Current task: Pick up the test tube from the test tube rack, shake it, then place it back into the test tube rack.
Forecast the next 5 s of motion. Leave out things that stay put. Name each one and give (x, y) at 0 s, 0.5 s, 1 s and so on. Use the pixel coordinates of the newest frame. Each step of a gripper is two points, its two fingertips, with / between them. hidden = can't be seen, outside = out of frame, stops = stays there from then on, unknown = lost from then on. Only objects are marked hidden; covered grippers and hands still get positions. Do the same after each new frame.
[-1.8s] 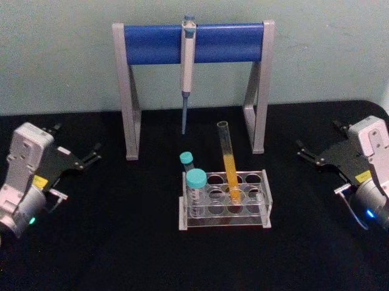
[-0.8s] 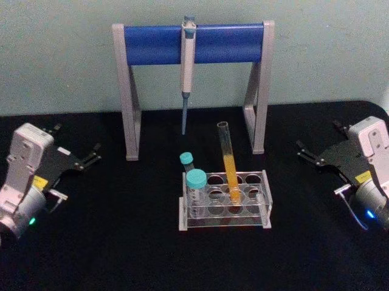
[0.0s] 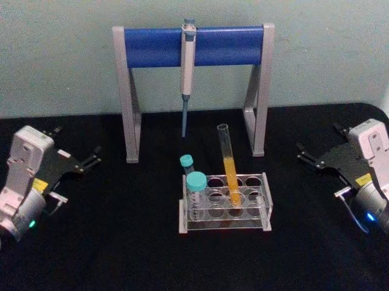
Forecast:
robot's right gripper: (302, 148)/(337, 129) (302, 148)/(337, 129) (302, 148)/(337, 129) (303, 148)/(337, 129) (291, 153)/(325, 133) (265, 171)/(292, 149) (239, 183)/(262, 158) (222, 177)/(244, 152) (215, 175)/(238, 152) stops

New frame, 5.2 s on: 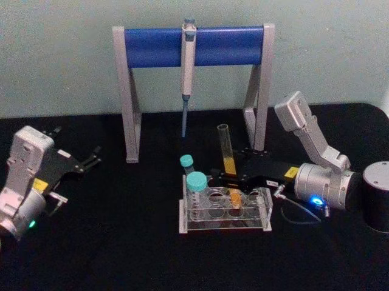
glass test tube with orange liquid: (229, 164) (229, 166) (229, 167) (232, 162) (237, 151) (241, 133) (242, 108) (241, 104) (254, 111) (235, 129) (232, 119)
robot's right gripper: (216, 175)/(234, 155) (222, 169)/(229, 161) (223, 168)/(229, 162) (226, 163)/(232, 158) (232, 157)/(238, 151) (235, 138)/(241, 132) (234, 112)/(240, 106) (232, 107)/(238, 102) (255, 117)/(262, 111) (233, 139)/(239, 133) (226, 121)/(233, 115)

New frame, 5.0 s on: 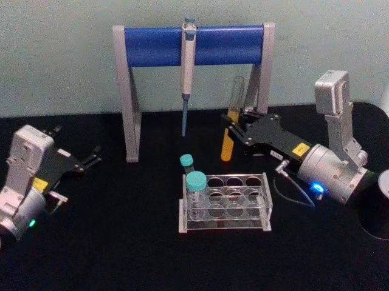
glass test tube with orange liquid: (232, 119) (246, 119) (258, 141) (227, 147) (237, 117) (243, 115) (254, 122) (250, 135) (232, 137) (236, 120) (244, 119)
robot's right gripper: (226, 121)/(233, 115) (238, 120)/(245, 115) (252, 140)/(258, 134) (222, 148)/(228, 142) (231, 121)/(238, 116) (236, 119)/(243, 114) (244, 120)/(251, 115) (252, 140)/(259, 135) (218, 142)/(224, 136) (233, 122)/(240, 117) (238, 120)/(245, 116)

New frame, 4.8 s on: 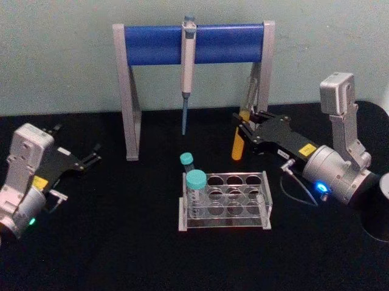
glass test tube with orange liquid: (244, 118) (244, 119) (244, 120) (245, 121) (245, 131) (244, 140) (243, 144) (242, 150) (240, 157) (239, 163) (238, 164)
robot's right gripper: (238, 121)/(245, 117) (238, 120)/(245, 115) (237, 120)/(244, 116) (239, 121)/(246, 116) (239, 131)/(246, 126) (238, 142)/(245, 137) (238, 147)/(245, 142) (235, 154)/(241, 149) (235, 161)/(241, 155) (233, 167)/(239, 162) (231, 169)/(237, 164)

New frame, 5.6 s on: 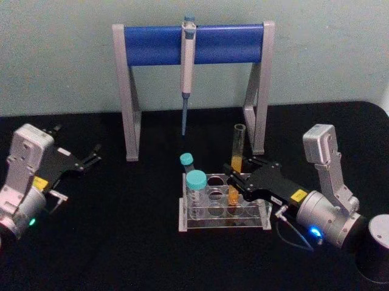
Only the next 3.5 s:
robot's right gripper: (229, 171)/(239, 163) (222, 175)/(245, 158) (225, 176)/(252, 155) (278, 160)/(311, 146) (285, 177)/(319, 167) (277, 184)/(310, 173) stops

